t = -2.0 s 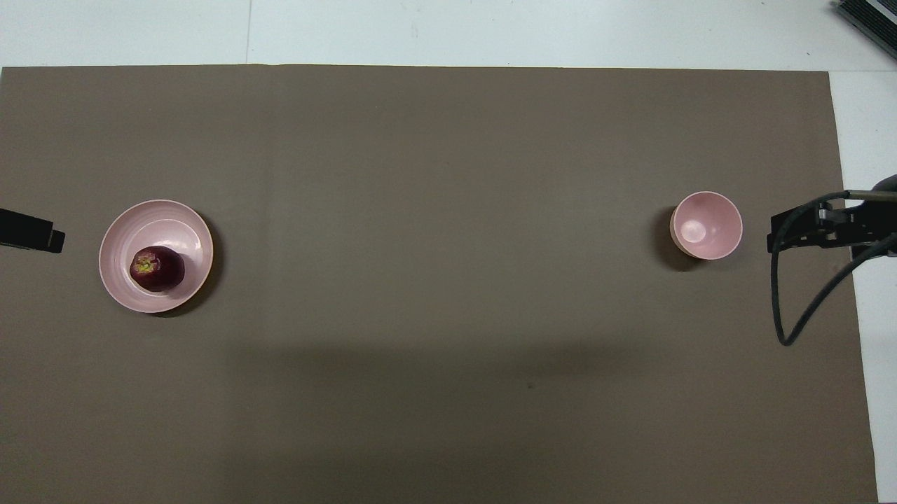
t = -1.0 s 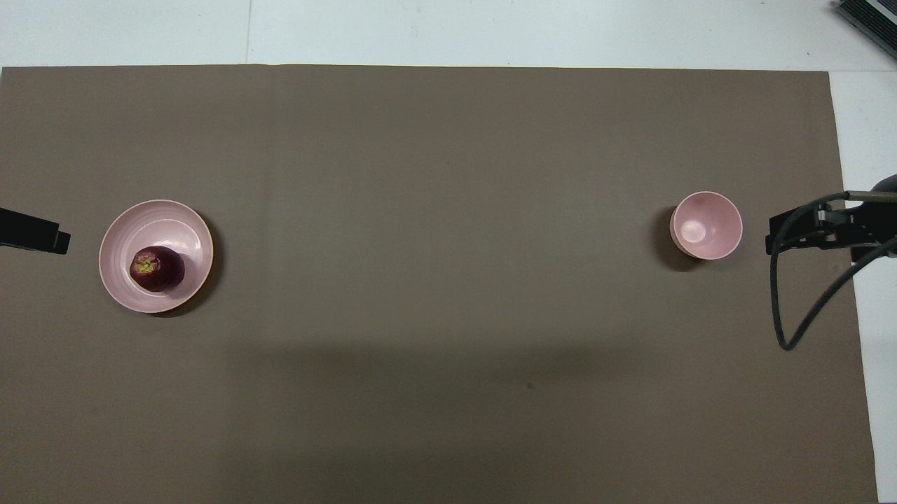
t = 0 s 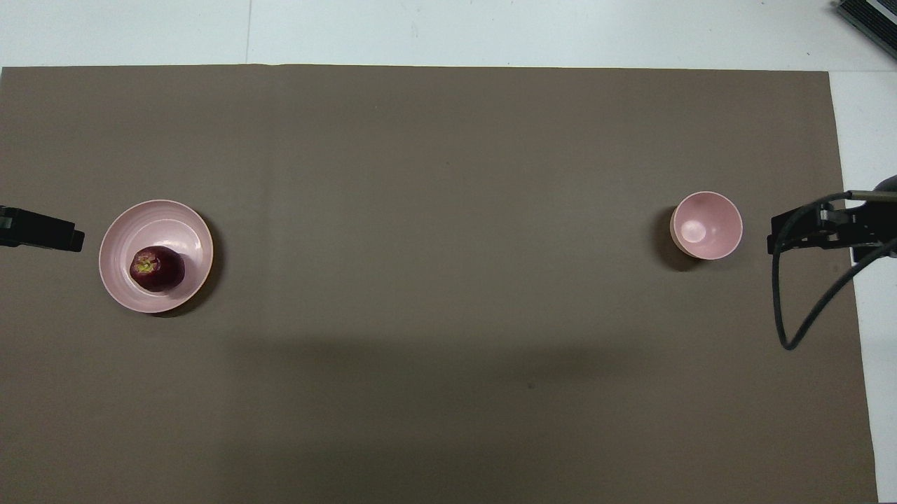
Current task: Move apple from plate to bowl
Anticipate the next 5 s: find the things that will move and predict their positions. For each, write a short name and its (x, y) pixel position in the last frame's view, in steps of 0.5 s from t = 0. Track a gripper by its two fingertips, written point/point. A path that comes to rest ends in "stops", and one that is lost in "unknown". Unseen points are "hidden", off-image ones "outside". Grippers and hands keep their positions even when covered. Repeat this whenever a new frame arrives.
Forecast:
dark red apple: (157, 269) (157, 269) (157, 269) (157, 269) (157, 269) (157, 269) (157, 266) (157, 256) (196, 250) (291, 263) (356, 267)
robot's left gripper: (72, 241)/outside (124, 243)/(53, 235) (162, 262)/(100, 252) (183, 271)/(127, 262) (175, 262)/(121, 254) (174, 271)/(123, 263) (170, 269)/(132, 263) (167, 257)/(128, 249) (217, 252)/(179, 244) (301, 263)/(270, 259) (363, 264)/(337, 265)
robot's right gripper: (847, 255)/(769, 247) (848, 255)/(769, 247) (820, 270)/(749, 243) (800, 296)/(736, 258) (777, 308)/(721, 261) (719, 333)/(675, 281) (658, 344)/(626, 286) (602, 331)/(582, 268) (557, 334)/(537, 270) (539, 336)/(521, 271) (505, 319)/(493, 256)

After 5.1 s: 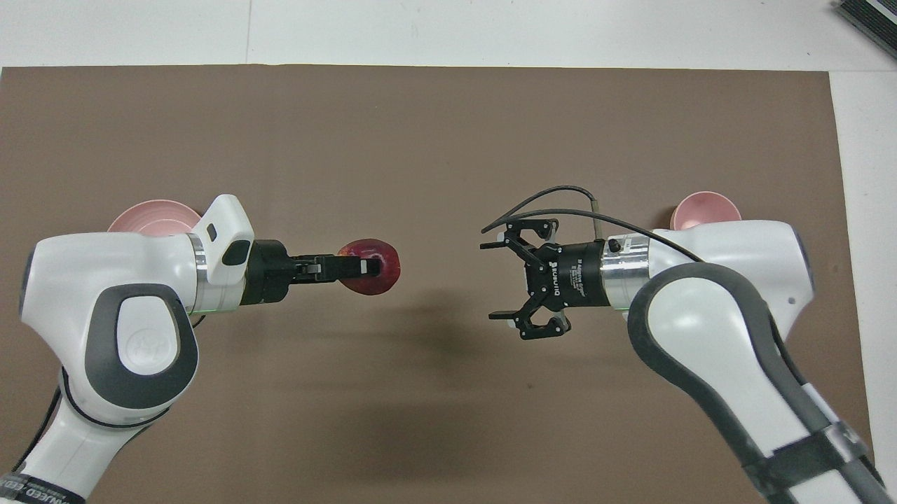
dark red apple: (369, 267) (409, 260) (429, 272) (433, 277) (433, 276) (451, 263) (473, 252) (524, 246) (574, 244) (670, 240) (712, 235)
robot's left gripper: (373, 264)/(347, 265) (417, 258)/(390, 260) (437, 270)/(409, 272) (441, 273)/(412, 276) (443, 278)/(409, 282) (436, 276)/(397, 282) (343, 276)/(297, 272) (234, 249)/(179, 241) (122, 229)/(46, 213) (62, 247)/outside (60, 246)/outside
robot's right gripper: (494, 315)/(485, 252) (446, 306)/(445, 244) (434, 306)/(433, 244) (424, 303)/(423, 250) (422, 304)/(421, 250) (439, 290)/(439, 237) (463, 278)/(460, 225) (517, 272)/(506, 219) (562, 268)/(546, 221) (662, 257)/(636, 219) (719, 246)/(690, 214)

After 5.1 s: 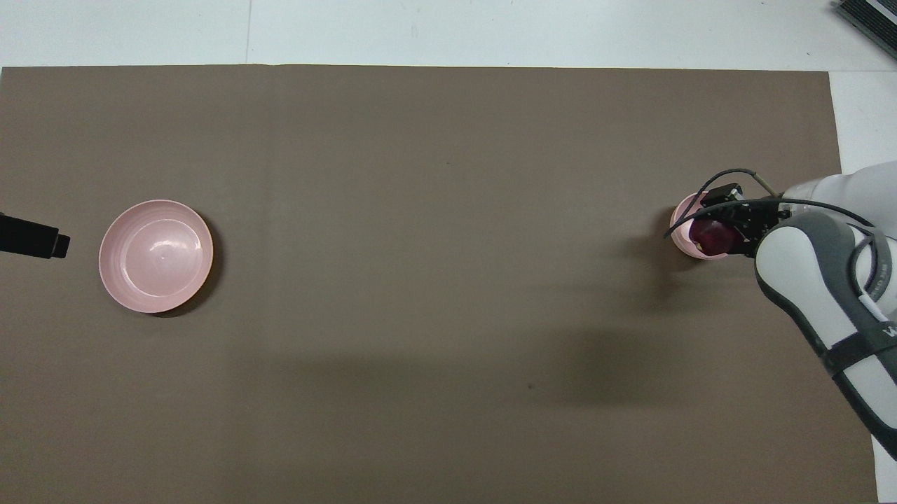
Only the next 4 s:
robot's right gripper: (721, 248)/(692, 217) (720, 246)/(693, 215) (721, 233)/(689, 197) (745, 211)/(700, 187) (795, 211)/(732, 200) (853, 258)/(777, 246) stops

